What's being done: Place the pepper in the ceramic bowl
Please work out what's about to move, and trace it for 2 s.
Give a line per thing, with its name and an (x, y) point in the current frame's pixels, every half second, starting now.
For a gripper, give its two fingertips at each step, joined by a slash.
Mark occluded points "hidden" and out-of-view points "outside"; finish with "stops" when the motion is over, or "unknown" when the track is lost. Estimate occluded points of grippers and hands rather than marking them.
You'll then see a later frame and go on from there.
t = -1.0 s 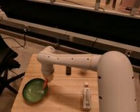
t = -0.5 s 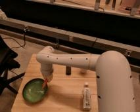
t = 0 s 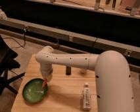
robot's right gripper: (47, 81)/(45, 80) (46, 82)/(44, 81) (45, 82)/(44, 81) (46, 82)/(43, 80) (48, 84)/(39, 79)

